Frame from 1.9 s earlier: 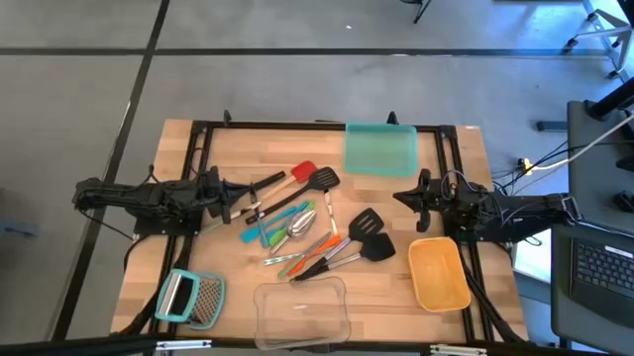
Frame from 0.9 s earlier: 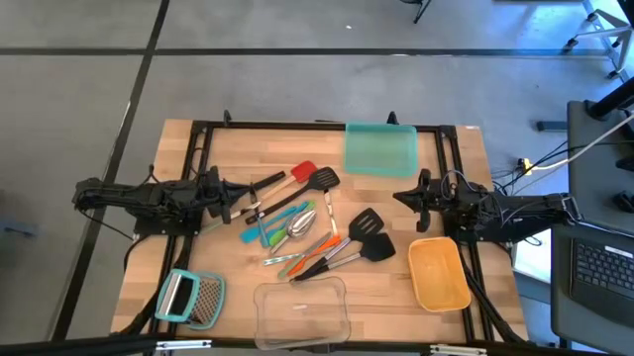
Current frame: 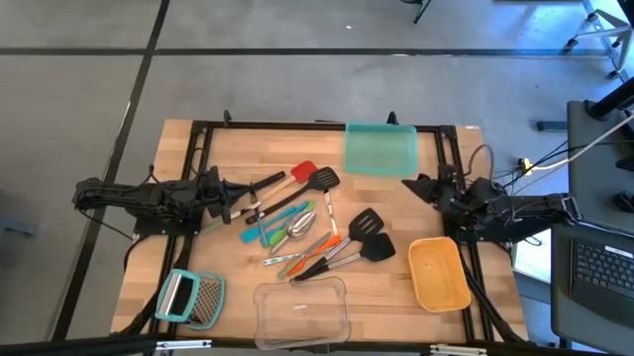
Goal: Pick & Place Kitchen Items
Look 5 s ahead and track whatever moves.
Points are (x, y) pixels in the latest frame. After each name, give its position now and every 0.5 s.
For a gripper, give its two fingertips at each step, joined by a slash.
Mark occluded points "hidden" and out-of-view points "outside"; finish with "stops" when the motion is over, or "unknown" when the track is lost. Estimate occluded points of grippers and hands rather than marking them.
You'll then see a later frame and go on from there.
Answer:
robot's left gripper: (250, 188)/(251, 189) (247, 179)/(248, 180) (246, 176)/(247, 177) (225, 148)/(225, 148) (239, 148)/(238, 149) (256, 134)/(256, 136) (284, 168)/(285, 169) (282, 184)/(283, 185) (290, 194)/(294, 198) (297, 187)/(302, 195) (297, 191)/(302, 201)
robot's right gripper: (404, 178)/(404, 178) (424, 149)/(424, 149) (431, 143)/(431, 143) (444, 141)/(444, 141) (413, 137)/(413, 136) (387, 140)/(389, 135) (363, 168)/(366, 162) (350, 186)/(353, 180) (347, 194)/(350, 188) stops

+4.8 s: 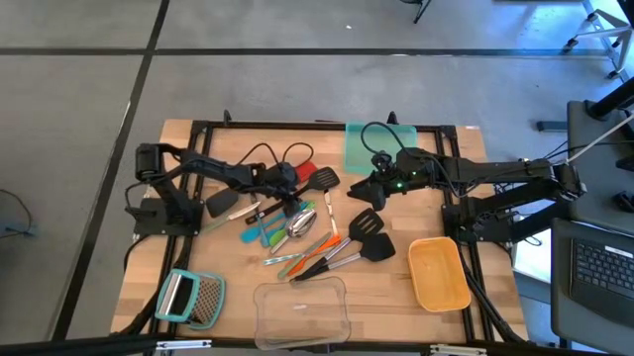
black slotted spatula: (298, 194) (298, 194) (298, 180) (297, 167) (298, 161) (299, 159) (299, 158) (297, 172) (297, 184) stops
knife with blue handle: (259, 216) (259, 216) (271, 231) (282, 246) (286, 252) stops
robot's left gripper: (297, 192)/(302, 201) (296, 191)/(300, 197) (298, 194)/(300, 197) (304, 162)/(305, 164) (302, 158)/(303, 160) (307, 154)/(306, 154) (307, 157)/(305, 155) (302, 173)/(300, 171) (304, 189)/(302, 186) stops
robot's right gripper: (347, 193)/(350, 188) (347, 193)/(350, 187) (347, 192)/(350, 187) (346, 191)/(350, 185) (346, 191)/(350, 185) (345, 183)/(350, 177) (331, 164)/(335, 158) (363, 152)/(368, 141) (363, 159)/(365, 148) (353, 172)/(352, 160) (343, 171)/(343, 159)

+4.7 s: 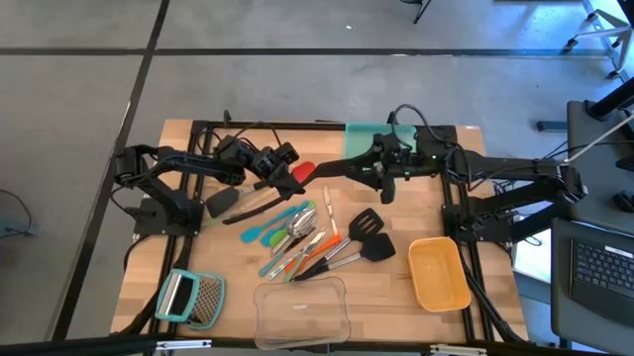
black slotted spatula: (296, 187) (296, 186) (296, 185) (298, 177) (328, 174) (331, 173) (332, 173) (332, 170) (333, 171) stops
robot's left gripper: (303, 192)/(301, 189) (305, 191)/(303, 188) (305, 191)/(301, 186) (309, 154)/(303, 150) (311, 145)/(309, 147) (302, 169)/(302, 178) (297, 170)/(298, 180) (298, 171)/(298, 187) (298, 174)/(299, 183) (297, 182)/(297, 187) (294, 174)/(294, 179)
robot's right gripper: (345, 174)/(344, 162) (343, 171)/(342, 161) (338, 167)/(338, 167) (341, 166)/(341, 166) (361, 169)/(361, 169) (364, 169)/(364, 169) (364, 167)/(364, 168) (363, 164)/(363, 164) (365, 166)/(366, 166) (365, 166)/(366, 166) (371, 159)/(376, 159)

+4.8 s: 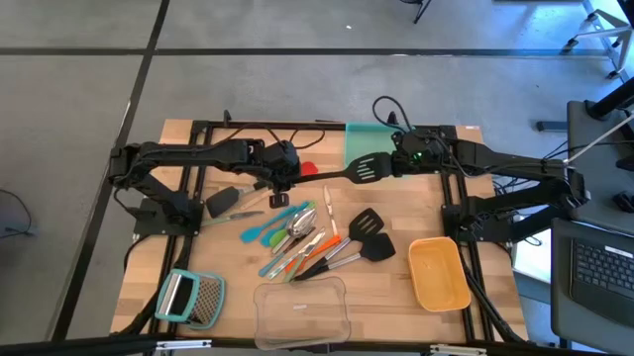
black slotted spatula: (336, 174) (339, 170) (353, 155) (365, 142) (356, 148) (347, 155) (353, 157) (357, 160) (360, 161) stops
robot's left gripper: (294, 179)/(294, 184) (294, 172)/(294, 177) (318, 156)/(319, 161) (325, 149)/(326, 154) (323, 155)/(325, 159) (306, 160)/(307, 164) (321, 157)/(322, 162) (324, 160)/(325, 164) (331, 147)/(332, 159) (354, 121)/(357, 133) (355, 123)/(355, 124)
robot's right gripper: (368, 164)/(370, 164) (380, 153)/(386, 152) (392, 154)/(397, 152) (404, 161)/(407, 157) stops

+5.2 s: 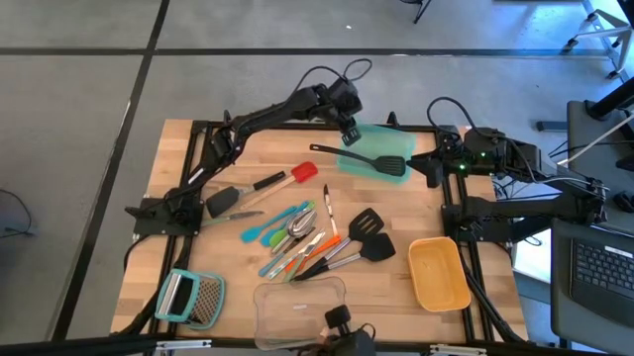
robot's left gripper: (356, 126)/(356, 126) (350, 152)/(350, 153) (347, 159)/(347, 159) (339, 174)/(339, 174) (352, 149)/(352, 150) (315, 149)/(316, 150) (286, 174)/(289, 180) (270, 172)/(274, 179) (272, 170)/(279, 179) (270, 173)/(277, 183) (272, 179)/(277, 188)

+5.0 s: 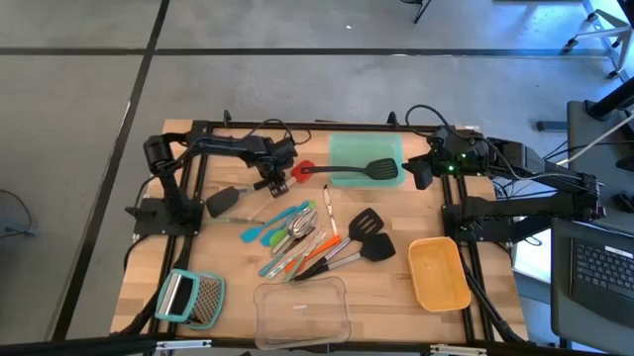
grey turner with black handle: (242, 195) (243, 197) (247, 178) (305, 152) (336, 162) (338, 165) (340, 168) (348, 171) (361, 166) (362, 145) (364, 143)
robot's left gripper: (272, 179)/(277, 188) (272, 177)/(275, 180) (274, 147)/(277, 151) (317, 117)/(319, 120) (342, 124)/(341, 127) (347, 128)/(346, 131) (347, 128)/(346, 131) (345, 127)/(343, 130) (321, 126)/(320, 132) (319, 135)/(317, 142) (315, 143)/(313, 149)
robot's right gripper: (402, 165)/(408, 161) (402, 166)/(408, 161) (401, 168)/(407, 162) (384, 169)/(387, 164) (367, 148)/(367, 141) (347, 157)/(347, 149) (336, 153)/(336, 146) (335, 156)/(335, 152) (349, 158)/(349, 152) (347, 136)/(348, 129) (348, 146)/(348, 140)

